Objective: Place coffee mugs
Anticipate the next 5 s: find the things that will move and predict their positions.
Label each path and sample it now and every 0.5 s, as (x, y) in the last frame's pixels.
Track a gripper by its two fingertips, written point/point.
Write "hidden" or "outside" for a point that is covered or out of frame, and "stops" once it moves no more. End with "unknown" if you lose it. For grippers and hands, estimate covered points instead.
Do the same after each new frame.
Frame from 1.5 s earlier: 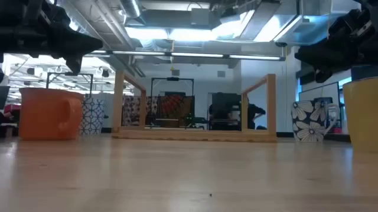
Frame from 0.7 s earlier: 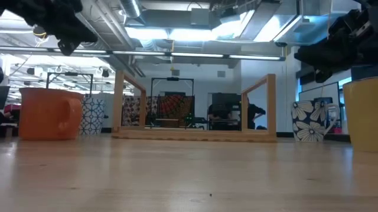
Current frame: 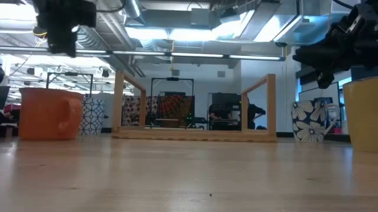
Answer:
orange mug: (51, 114) (51, 114) (51, 114) (52, 114) (57, 102) (82, 49) (132, 20) (158, 55) (162, 94) (160, 104) (171, 98)
robot's left gripper: (73, 58)/(73, 55) (47, 82)/(43, 75) (46, 96)/(40, 92) (49, 106)/(45, 105) (45, 97)/(44, 97) (66, 21)/(65, 20) (125, 3)/(124, 2) (153, 48)/(152, 48) (155, 89)/(154, 89) (152, 100)/(151, 101) (164, 87)/(164, 88)

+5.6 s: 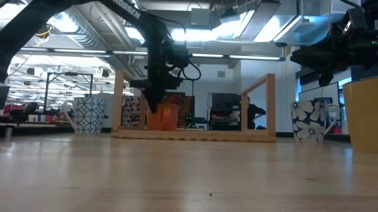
robot's left gripper: (154, 111)/(153, 111) (151, 111)/(150, 111) (152, 108)/(149, 109) (161, 83)/(159, 84) (165, 35)/(165, 31) (141, 45)/(139, 40) (101, 15)/(96, 5) (103, 30)/(99, 17) (35, 26)/(20, 4) outside outside
robot's right gripper: (292, 56)/(291, 60) (292, 57)/(291, 60) (292, 56)/(291, 60) (292, 56)/(291, 60) (293, 44)/(292, 48) (271, 28)/(271, 32) (212, 4)/(212, 9) outside outside (225, 6)/(224, 10) (225, 7)/(224, 11)

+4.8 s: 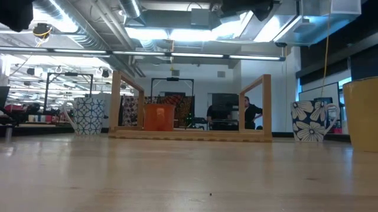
mustard mug with dark rim: hidden hidden (21, 64) (75, 83) (129, 102) (162, 114) (162, 114) (162, 114) (162, 114) (165, 112) (181, 105)
robot's left gripper: outside outside (40, 85)/(39, 85) (138, 108)/(138, 108) (168, 113)/(167, 113) (170, 104)/(168, 104) (156, 26)/(154, 20) (87, 31)/(85, 26) (85, 35)/(82, 31) stops
robot's right gripper: (225, 7)/(225, 11) (224, 8)/(224, 12) (223, 9)/(223, 14) (243, 35)/(245, 40) (246, 39)/(253, 52) (245, 37)/(252, 52) (230, 22)/(238, 42) (196, 43)/(211, 58) (184, 89)/(204, 98) (188, 109)/(196, 112) (198, 92)/(199, 92)

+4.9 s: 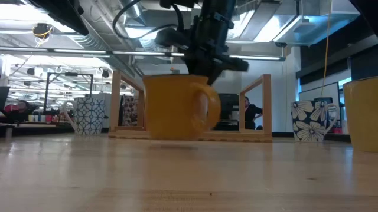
mustard mug with dark rim: (179, 107) (191, 96) (193, 104) (190, 115) (191, 118) stops
robot's left gripper: (87, 33)/(84, 30) (89, 31)/(86, 27) (93, 30)/(90, 26) stops
robot's right gripper: (195, 98)/(196, 98) (204, 83)/(204, 83) (208, 95)/(208, 95) (202, 109)/(204, 110) (203, 112)/(204, 112) (203, 112)/(204, 112) (199, 110)/(207, 112) (207, 88)/(216, 89) (190, 25)/(197, 33) outside/(231, 8) (299, 28)/(311, 38)

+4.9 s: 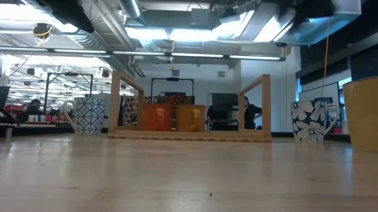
yellow mug with white handle: (367, 115) (369, 115) (370, 114) (371, 114) (305, 79) (261, 67) (222, 60) (227, 85) (234, 114) (231, 115) (228, 116)
robot's right gripper: (279, 24)/(289, 33) (346, 68)/(363, 70) (362, 99)/(377, 100) (365, 101)/(366, 101) (287, 65)/(288, 65) (224, 42)/(224, 42) (215, 49)/(215, 49) (221, 79)/(221, 79) (223, 105)/(223, 105) (221, 108)/(222, 108) (219, 109)/(220, 109)

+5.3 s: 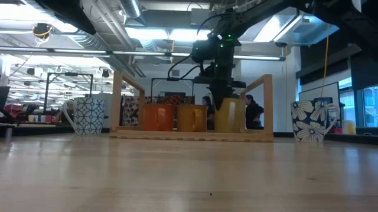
navy mug with white flowers: (312, 121) (312, 121) (312, 121) (312, 121) (312, 121) (312, 121) (307, 121) (306, 121) (305, 121) stops
robot's left gripper: (95, 33)/(93, 30) (95, 33)/(93, 30) (96, 31)/(95, 28) (99, 28)/(97, 25) (102, 28)/(101, 25) (106, 32)/(106, 29) stops
robot's right gripper: (218, 109)/(220, 109) (214, 104)/(220, 104) (207, 48)/(213, 52) (268, 46)/(275, 50) (306, 73)/(313, 75) (325, 89)/(329, 88) (331, 106)/(334, 105) (326, 107)/(330, 105) (322, 118)/(326, 114) (323, 116)/(326, 116) (320, 116)/(321, 116)

